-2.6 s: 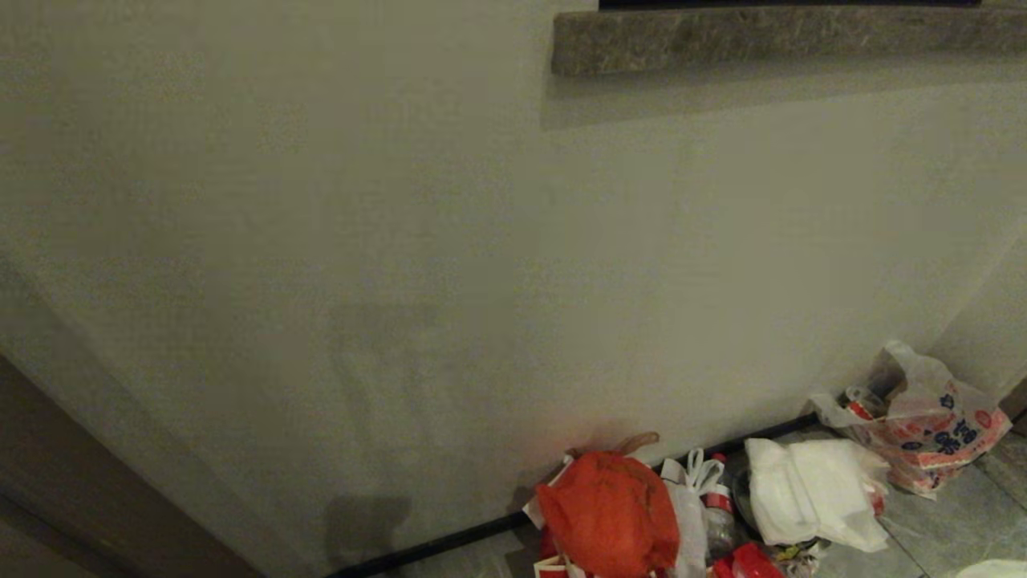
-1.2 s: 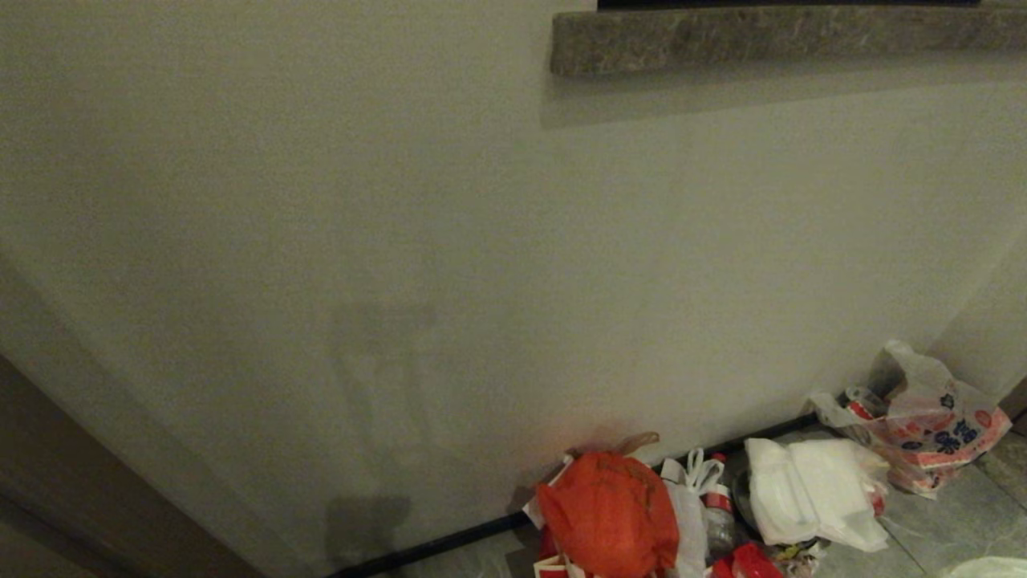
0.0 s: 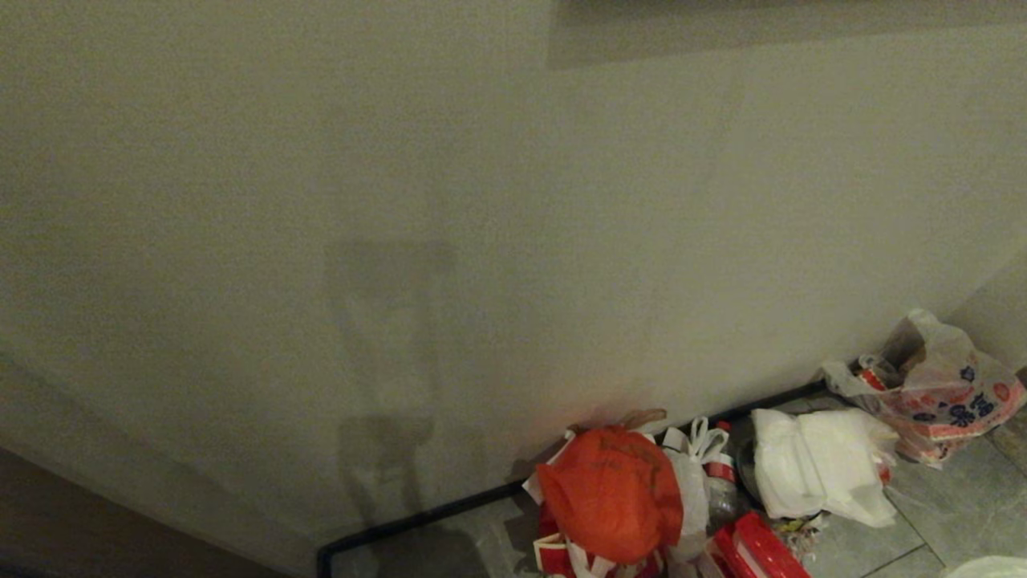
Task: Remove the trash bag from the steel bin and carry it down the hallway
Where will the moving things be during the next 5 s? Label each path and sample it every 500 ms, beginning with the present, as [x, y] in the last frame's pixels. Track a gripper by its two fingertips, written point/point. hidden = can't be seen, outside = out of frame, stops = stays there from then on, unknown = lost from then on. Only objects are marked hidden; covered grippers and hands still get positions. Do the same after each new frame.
white plastic trash bag with green print: [985, 572] [987, 572] [899, 568] [881, 566] [883, 563] [862, 537] [822, 514] [783, 510] [771, 515] [783, 518] [788, 515]
robot's right gripper: outside outside outside outside outside [1023, 482]/[1025, 481] [894, 451]/[896, 450] [828, 434]/[830, 433] [796, 440]/[835, 426] [844, 447]/[881, 437] [996, 481]/[998, 481]

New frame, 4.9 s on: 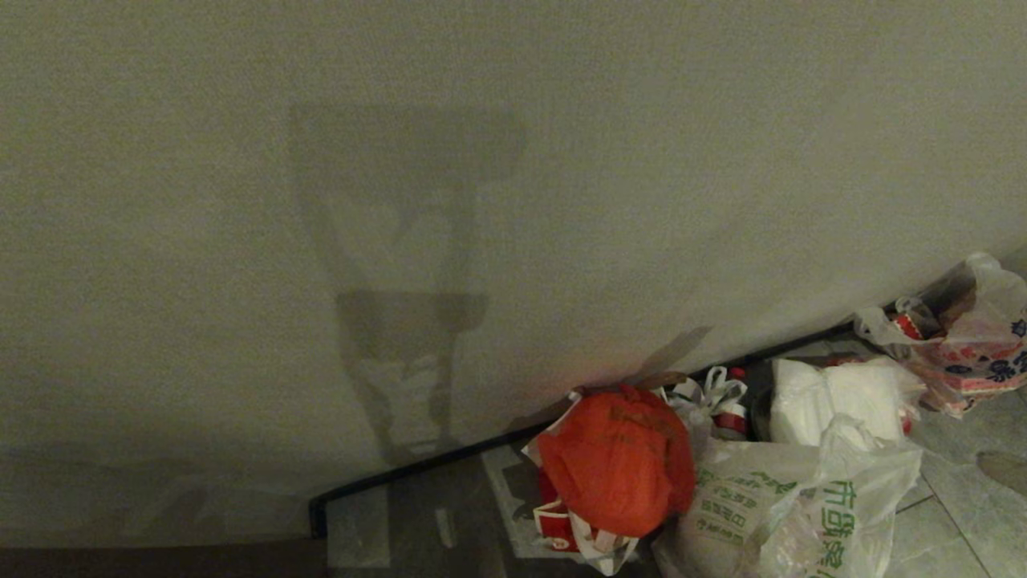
white plastic trash bag with green print: [788, 515] [788, 515] [788, 515] [788, 515] [788, 515] [786, 517] [777, 524] [770, 530] [766, 538] [764, 546] [764, 549]
robot's right gripper: [972, 460]/[974, 460] outside outside outside stops

